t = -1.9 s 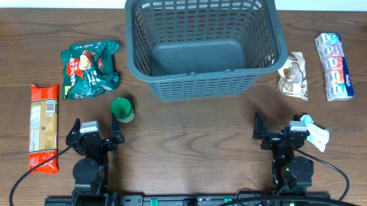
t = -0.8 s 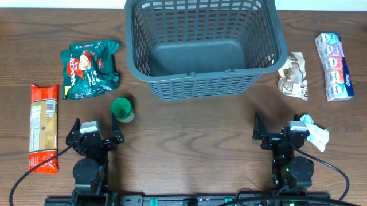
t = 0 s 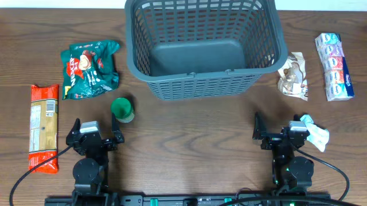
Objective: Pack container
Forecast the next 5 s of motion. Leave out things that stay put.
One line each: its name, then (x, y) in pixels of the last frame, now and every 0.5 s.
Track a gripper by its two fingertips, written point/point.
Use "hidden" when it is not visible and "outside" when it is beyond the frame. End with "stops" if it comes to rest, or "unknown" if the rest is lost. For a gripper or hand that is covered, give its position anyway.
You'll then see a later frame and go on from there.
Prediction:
right gripper: (257, 112)/(296, 114) (257, 112)/(296, 114) (257, 112)/(296, 114) (261, 110)/(300, 114) (280, 98)/(320, 108) (299, 73)/(337, 80) (317, 47)/(355, 52) (321, 40)/(361, 44) (302, 57)/(340, 60) (292, 68)/(328, 73) (275, 78)/(305, 85)

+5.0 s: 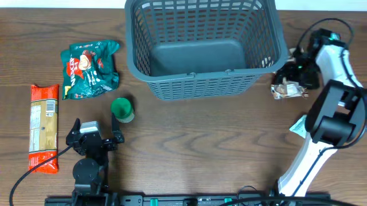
cream and brown snack pouch: (290, 76) (283, 78) (310, 53) (328, 29) (281, 17) (246, 27) (237, 31) (236, 34) (234, 39) (228, 48) (222, 58)
right gripper: (275, 78)/(305, 85) (278, 80)/(288, 83) (304, 63)/(315, 64) (322, 45)/(333, 45) (279, 31)/(288, 31) (245, 38)/(255, 37) (237, 41)/(246, 40) (236, 43)/(245, 42) (236, 42)/(247, 41) (241, 31)/(262, 29) (246, 19)/(278, 17)

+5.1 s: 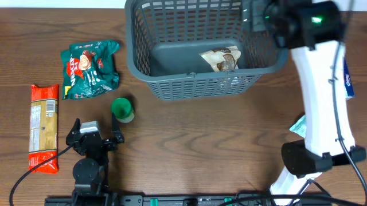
multicolour Kleenex tissue multipack: (334, 67) (334, 67) (334, 67) (334, 67) (334, 67) (334, 67) (333, 66) (328, 64) (324, 46) (327, 9) (243, 12)
right gripper: (247, 17)/(281, 15) (275, 41)/(308, 43) (303, 64)/(335, 72) (331, 88)/(362, 100) (332, 94)/(362, 104) (332, 78)/(362, 87) (325, 78)/(353, 85) (322, 81)/(343, 85) (321, 62)/(339, 63) (324, 20)/(338, 11) (258, 29)/(259, 7)

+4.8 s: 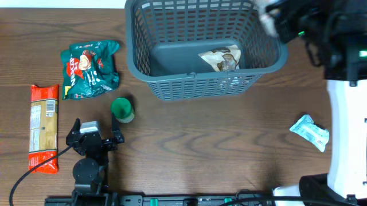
multicolour Kleenex tissue multipack: (265, 7) (209, 21) (201, 40) (196, 60) (196, 66) stops
right gripper: (270, 23)/(275, 3) (241, 38)/(234, 14) (230, 51)/(223, 29) (224, 62)/(214, 35) (225, 52)/(213, 21) (264, 36)/(272, 23) (301, 32)/(331, 39) (314, 48)/(341, 68) (309, 78)/(334, 106) (309, 110)/(320, 146) (308, 119)/(313, 151)

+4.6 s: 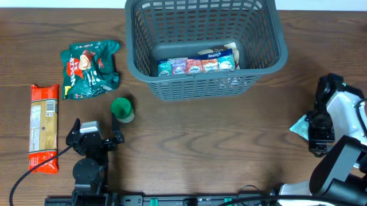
small light blue packet: (310, 132) (310, 134) (311, 136) (311, 135) (322, 101) hidden (252, 7) (229, 10) (219, 30) (212, 40) (207, 44)
right gripper: (310, 116)/(317, 154) (307, 119)/(313, 150) (305, 122)/(309, 146) (303, 126)/(306, 143) (314, 94)/(318, 108) (299, 41)/(302, 52) (256, 14)/(261, 20) (228, 17)/(236, 15) (216, 36)/(226, 31) (219, 23)/(236, 18) (258, 2)/(278, 1)

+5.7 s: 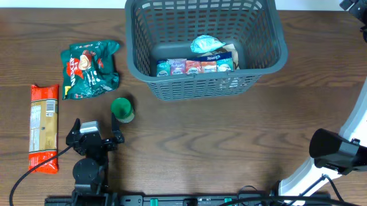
left gripper: (77, 118)/(114, 113) (77, 118)/(114, 113) (75, 118)/(112, 112) (66, 111)/(106, 104) (58, 77)/(107, 77) (53, 64)/(101, 62) (51, 54)/(98, 51) (62, 61)/(104, 57) (73, 68)/(111, 63) (78, 68)/(109, 64) (79, 68)/(108, 64)

